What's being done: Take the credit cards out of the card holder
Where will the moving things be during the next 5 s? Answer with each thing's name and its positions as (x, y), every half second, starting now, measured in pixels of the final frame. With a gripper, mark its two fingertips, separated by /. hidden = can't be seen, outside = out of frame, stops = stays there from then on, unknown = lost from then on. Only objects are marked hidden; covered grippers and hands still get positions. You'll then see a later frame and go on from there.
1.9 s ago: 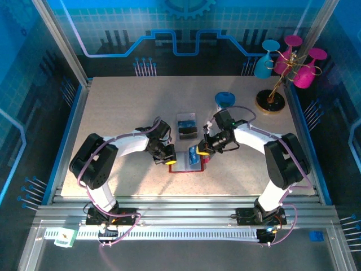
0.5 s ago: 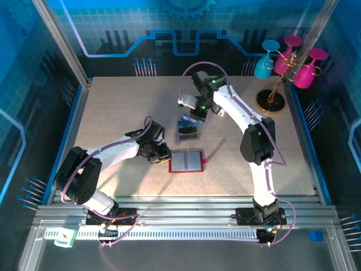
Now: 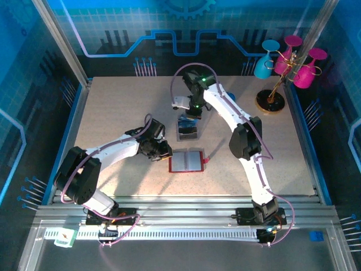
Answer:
robot's right gripper: (189, 117)/(189, 117) (189, 123)/(189, 123) (189, 123)/(189, 119) (188, 120)/(190, 115) (188, 135)/(192, 133) (183, 149)/(186, 150) (180, 157)/(183, 158) (179, 161)/(182, 162) (178, 163)/(182, 164) stops

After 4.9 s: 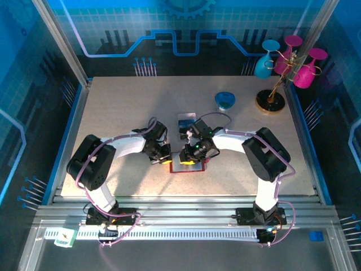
robot's left gripper: (170, 161)/(170, 161) (170, 161)/(170, 161) (170, 161)/(170, 161) (170, 161)/(170, 161) (170, 161)/(170, 161) (169, 161)/(169, 161) (171, 155)/(175, 153) (173, 159)/(178, 157) stops
robot's right gripper: (181, 162)/(184, 163) (183, 163)/(187, 164) (182, 162)/(185, 163) (178, 163)/(182, 164) (181, 163)/(184, 163) (181, 163)/(184, 164) (180, 162)/(183, 163) (181, 162)/(183, 163) (181, 162)/(184, 163) (181, 160)/(184, 161) (185, 152)/(188, 153)

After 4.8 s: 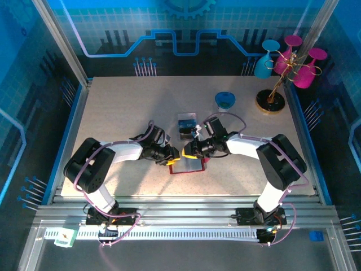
robot's left gripper: (176, 161)/(180, 159) (177, 158)/(182, 155) (189, 158)/(194, 155) (194, 161)/(201, 157) (194, 161)/(201, 157) (187, 150)/(194, 145) (177, 154)/(182, 151) (171, 160)/(174, 159) (170, 161)/(171, 161) stops
robot's right gripper: (183, 155)/(185, 156) (189, 150)/(192, 151) (200, 152)/(204, 154) (206, 153)/(211, 155) (207, 156)/(209, 157) (206, 158)/(206, 159) (203, 153)/(206, 154) (185, 156)/(189, 157) (178, 159)/(181, 160) stops

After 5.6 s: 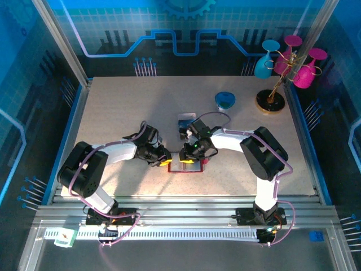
robot's left gripper: (169, 162)/(171, 160) (172, 160)/(173, 159) (175, 159)/(175, 159) (176, 161)/(177, 161) (176, 162)/(177, 161) (176, 161)/(177, 161) (176, 162)/(177, 161) stops

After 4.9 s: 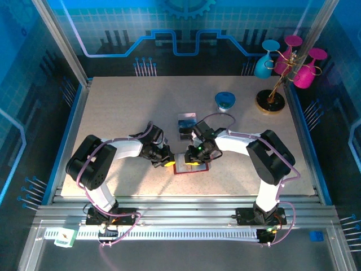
pale pink credit card: (183, 163) (184, 162) (184, 162) (184, 161) (183, 161) (183, 161) (184, 161) (184, 161) (187, 161) (192, 161) (192, 155)
red card holder: (191, 162) (190, 162) (190, 162) (190, 161) (189, 161) (189, 161) (189, 162) (189, 162) (190, 162) (186, 161) (183, 160)
robot's left gripper: (173, 163)/(174, 163) (172, 161)/(173, 161) (176, 159)/(177, 158) (177, 162)/(178, 162) (176, 162)/(177, 162) (175, 162)/(175, 162) (176, 162)/(176, 162) (176, 163)/(176, 163) (175, 162)/(175, 162) (170, 161)/(170, 161) (166, 161)/(167, 161)
robot's right gripper: (187, 163)/(191, 164) (187, 159)/(191, 160) (189, 158)/(193, 159) (188, 159)/(192, 160) (188, 160)/(191, 161) (187, 160)/(191, 161) (188, 160)/(190, 161) (188, 160)/(190, 161) (191, 160)/(192, 160) (196, 160)/(197, 160) (196, 153)/(196, 153)

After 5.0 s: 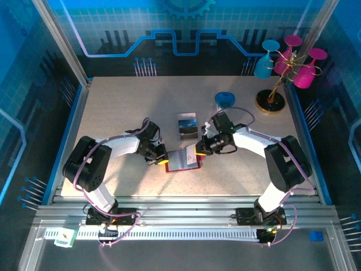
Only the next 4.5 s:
pale pink credit card: (192, 155) (192, 140) (196, 128) (194, 115) (190, 112) (190, 116) stops
robot's left gripper: (166, 161)/(167, 161) (163, 157)/(167, 156) (160, 157)/(166, 154) (158, 158)/(165, 155) (156, 159)/(162, 156) (155, 159)/(161, 155) (154, 159)/(161, 156) (154, 159)/(161, 155) (147, 152)/(161, 145) (136, 143)/(154, 138)
robot's right gripper: (196, 153)/(196, 153) (196, 138)/(196, 138) (200, 126)/(200, 126) (196, 112)/(196, 112) (192, 111)/(192, 111) (190, 116)/(190, 116) (193, 118)/(193, 118) (196, 117)/(197, 112) (202, 124)/(208, 108) (217, 132)/(231, 118)

